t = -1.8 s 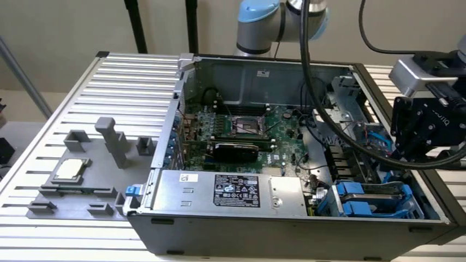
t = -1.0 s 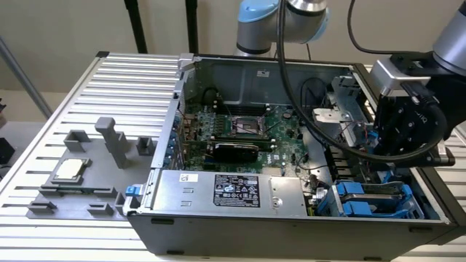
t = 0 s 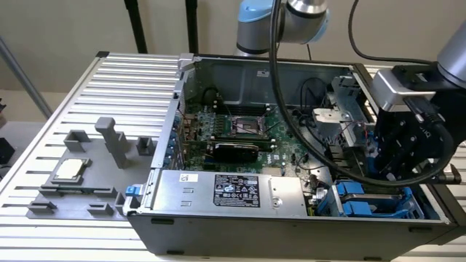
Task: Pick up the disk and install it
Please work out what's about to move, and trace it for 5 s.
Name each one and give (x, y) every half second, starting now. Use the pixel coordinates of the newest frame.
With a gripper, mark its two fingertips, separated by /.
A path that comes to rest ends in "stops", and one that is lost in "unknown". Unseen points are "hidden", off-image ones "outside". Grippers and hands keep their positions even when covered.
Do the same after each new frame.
gripper: (375, 147)/(402, 194) (381, 152)/(409, 201) (390, 154)/(419, 204) (396, 150)/(426, 201) (397, 150)/(428, 200) (398, 150)/(430, 201) (398, 151)/(430, 201) (399, 151)/(432, 201) (409, 178)/(409, 178) (409, 178)/(409, 178) (403, 176)/(403, 176)

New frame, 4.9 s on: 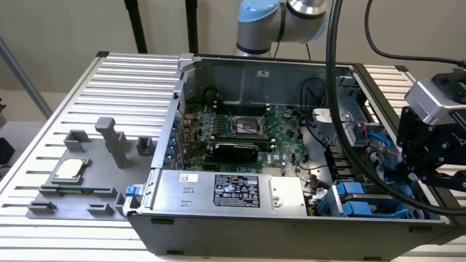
gripper: (405, 176)/(405, 176) (392, 176)/(392, 176) (385, 176)/(385, 176) (386, 179)/(386, 179) (387, 180)/(387, 180) stops

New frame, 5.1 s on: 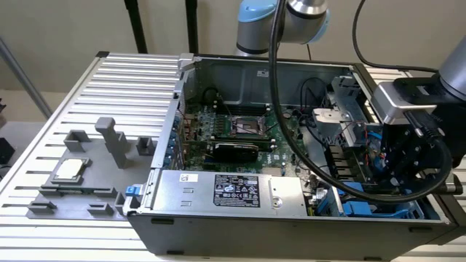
gripper: (390, 182)/(390, 182) (390, 183)/(390, 183) (389, 183)/(389, 183) (382, 159)/(404, 202) (384, 153)/(409, 201) (387, 147)/(414, 196) (387, 147)/(413, 196) (387, 147)/(413, 196) (387, 147)/(413, 196) (389, 145)/(416, 194) (394, 137)/(423, 187)

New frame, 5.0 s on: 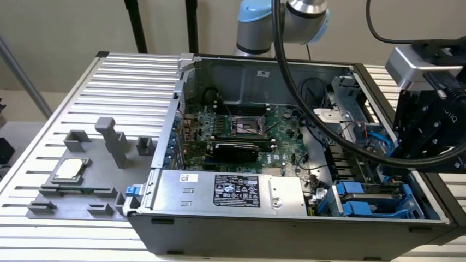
gripper: (394, 137)/(423, 187) (393, 137)/(421, 186) (388, 139)/(415, 188) (385, 140)/(411, 189) (390, 168)/(390, 168) (380, 169)/(380, 169) (381, 170)/(381, 170) (382, 173)/(382, 173) (383, 176)/(383, 176) stops

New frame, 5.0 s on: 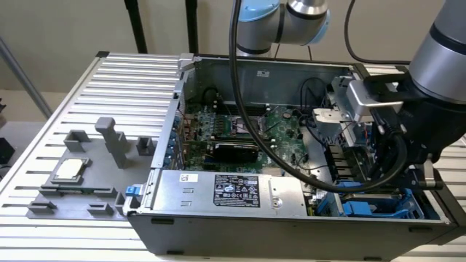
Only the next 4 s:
gripper: (383, 178)/(383, 178) (383, 179)/(383, 179) (384, 179)/(384, 179) (384, 180)/(384, 180) (383, 181)/(383, 181) (382, 182)/(382, 182) (376, 153)/(400, 201) (378, 147)/(401, 195) (373, 145)/(396, 194)

